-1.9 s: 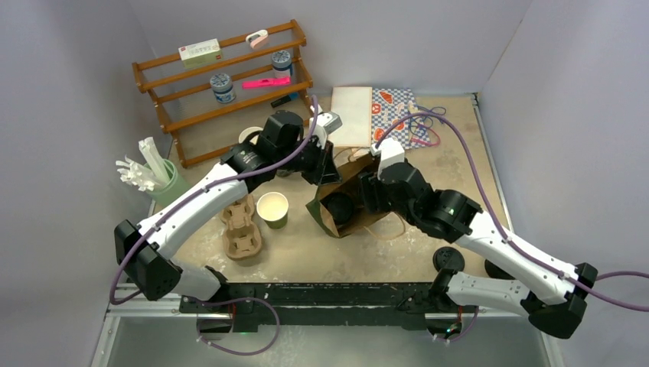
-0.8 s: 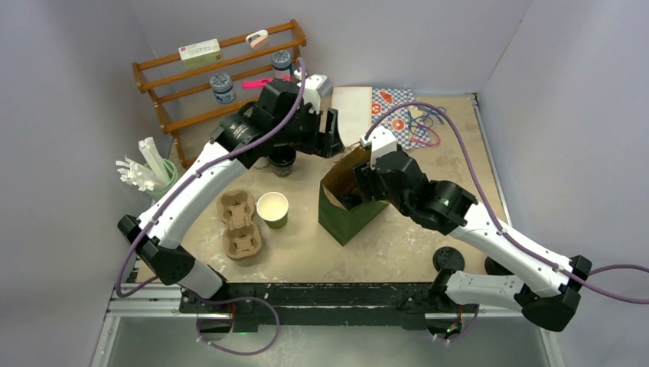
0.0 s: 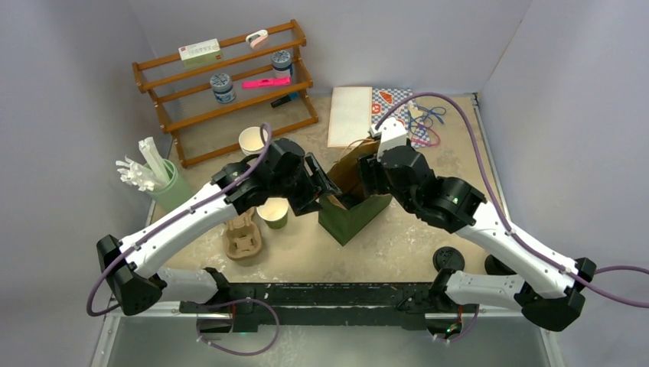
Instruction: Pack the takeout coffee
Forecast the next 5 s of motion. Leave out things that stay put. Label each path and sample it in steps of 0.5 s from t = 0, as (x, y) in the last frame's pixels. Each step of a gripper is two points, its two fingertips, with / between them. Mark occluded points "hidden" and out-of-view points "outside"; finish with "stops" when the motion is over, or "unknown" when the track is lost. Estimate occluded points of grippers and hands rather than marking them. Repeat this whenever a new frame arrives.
green paper bag: (355, 194) (355, 195) (357, 200) (362, 203) (368, 204) stops
coffee cup with black lid: hidden hidden hidden (351, 196) (360, 193) (361, 192) (363, 192) (364, 194) (359, 195) (361, 198) (363, 201)
robot's left gripper: (323, 206)/(340, 193) (329, 190)/(330, 190) (344, 159)/(344, 159) (347, 144)/(362, 144) (322, 155)/(341, 156) (349, 154)/(359, 154) (344, 177)/(353, 176) (339, 181)/(354, 180) (344, 180)/(345, 180) stops
robot's right gripper: (363, 172)/(388, 163) (377, 179)/(402, 170) (351, 193)/(374, 182) (348, 191)/(372, 181) (363, 188)/(388, 179) (364, 187)/(389, 179) (366, 186)/(391, 179) (366, 188)/(392, 182) (361, 188)/(387, 182) (352, 181)/(378, 176) (364, 208)/(389, 203)

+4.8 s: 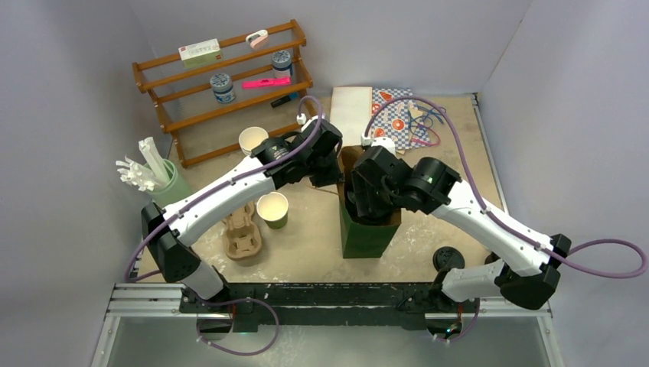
green paper bag: (368, 202) (366, 201) (368, 174) (368, 187) (370, 190) (370, 192) (370, 194) (367, 194) (365, 193) stops
coffee cup with black lid: (363, 201) hidden (361, 162) (359, 176) (361, 177) hidden hidden hidden hidden hidden hidden
robot's left gripper: (342, 179)/(343, 179) (341, 184)/(341, 184) (345, 164)/(346, 164) (347, 179)/(347, 179) (349, 184)/(349, 184) (346, 189)/(346, 189) (342, 191)/(343, 191) (341, 194)/(341, 194) (336, 193)/(337, 193) (334, 189)/(334, 190) (331, 189)/(332, 189)
robot's right gripper: (361, 205)/(386, 200) (363, 203)/(387, 198) (357, 193)/(381, 185) (365, 208)/(387, 200) (355, 209)/(376, 201) (349, 210)/(371, 203) (351, 209)/(373, 202) (346, 209)/(367, 202) (344, 204)/(364, 197) stops

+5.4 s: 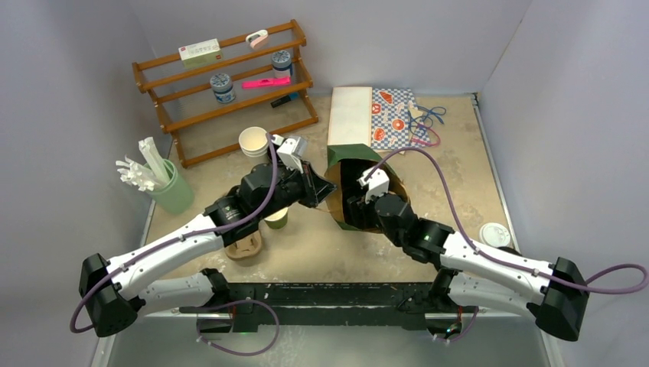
green paper bag: (366, 189) (371, 188) (368, 187) (367, 180) (363, 174) (355, 171) (349, 169) (348, 167) (347, 165) (345, 164) (341, 165)
robot's left gripper: (336, 184)/(336, 185) (344, 175)/(344, 175) (343, 175)/(343, 175) (342, 164)/(343, 164) (337, 160)/(337, 160) (329, 153)/(330, 153) (319, 149)/(320, 148) stops
robot's right gripper: (349, 207)/(369, 196) (351, 206)/(372, 196) (353, 214)/(375, 206) (353, 207)/(376, 203) (348, 203)/(369, 198) (343, 196)/(364, 191) (340, 193)/(360, 186) (337, 191)/(357, 185) (336, 187)/(356, 180) (333, 184)/(361, 175) (331, 164)/(353, 158)

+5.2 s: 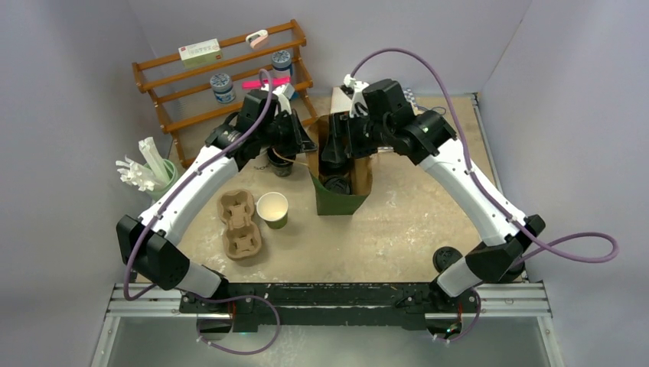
green paper bag: (340, 165) (336, 166) (335, 166) (337, 172) (341, 180) (345, 176) (330, 176) (321, 176) stops
coffee cup with black lid: (335, 162) (335, 160) (334, 159) (336, 160) (338, 161) (343, 165) (326, 172) (315, 172) stops
coffee cup with black lid: (337, 189) (335, 192) (332, 192) (330, 193) (329, 195) (336, 195) (326, 195) (319, 192) stops
robot's left gripper: (315, 147)/(316, 147) (315, 151)/(315, 151) (313, 150)/(313, 150) (318, 156)/(319, 156) (316, 167)/(317, 167) (333, 152)/(333, 152) (316, 146)/(338, 143) (253, 121)/(277, 123) (208, 129)/(227, 123) (154, 153)/(171, 144) (148, 155)/(160, 149)
robot's right gripper: (325, 155)/(345, 150) (352, 135)/(384, 132) (360, 147)/(361, 147) (371, 156)/(371, 156) (369, 168)/(369, 168) (374, 154)/(374, 154) (365, 148)/(378, 150) (361, 136)/(384, 138) (363, 130)/(386, 133) (372, 142)/(393, 140) (366, 142)/(385, 140)

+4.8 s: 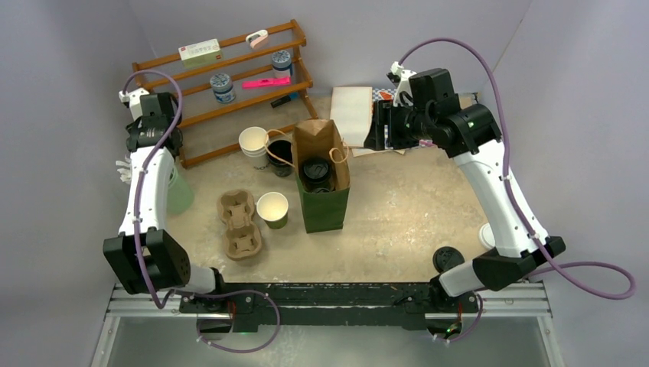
white wrapped straw: hidden hidden hidden hidden hidden (153, 162) hidden hidden hidden (151, 130) (148, 137)
robot's left gripper: (150, 153)/(163, 147) (147, 159)/(163, 151) (146, 177)/(163, 167) (145, 175)/(153, 171) (131, 151)/(131, 150) (118, 109)/(123, 104) (154, 175)/(175, 163) (145, 179)/(162, 170) (135, 162)/(136, 162) (99, 128)/(100, 127) (105, 123)/(106, 122)
robot's right gripper: (366, 143)/(386, 141) (364, 143)/(383, 141) (361, 148)/(379, 145) (361, 148)/(378, 145) (362, 147)/(378, 145) (352, 113)/(365, 111) (345, 116)/(359, 113) (342, 115)/(356, 113) (342, 116)/(354, 114) (328, 104)/(337, 105) (290, 116)/(299, 113)

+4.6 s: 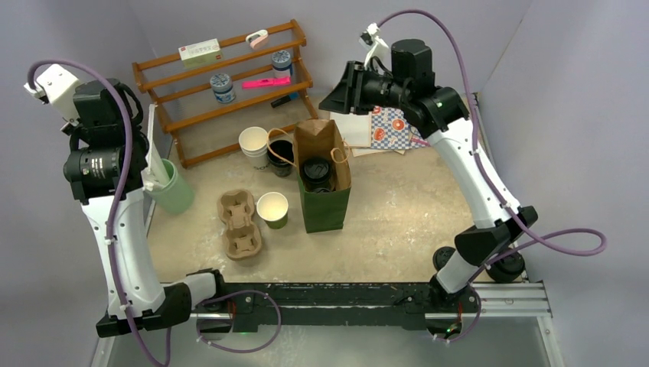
white wrapped straw: (151, 130) (148, 142) (175, 129) (229, 90) (247, 84) (251, 86) (267, 103) (294, 117) (316, 152) (323, 178) (323, 178)
white wrapped straw: (158, 160) (172, 155) (200, 160) (205, 169) (205, 169) (205, 169) (205, 169) (205, 169) hidden hidden (205, 169)
robot's left gripper: (106, 130)/(107, 130) (106, 125)/(107, 124) (138, 118)/(139, 118) (197, 69)/(197, 68) (216, 66)/(217, 65) (233, 74)/(234, 74) (250, 83)/(250, 83) (276, 103)/(276, 103) (309, 116)/(332, 118) (251, 96)/(276, 89) (216, 147)/(229, 131)
robot's right gripper: (319, 106)/(328, 106) (274, 114)/(283, 110) (242, 142)/(252, 135) (255, 128)/(275, 100) (265, 115)/(282, 87) (255, 109)/(267, 90) (264, 126)/(289, 93) (315, 143)/(344, 111) (327, 139)/(359, 110) (332, 137)/(365, 111) (339, 141)/(373, 116)

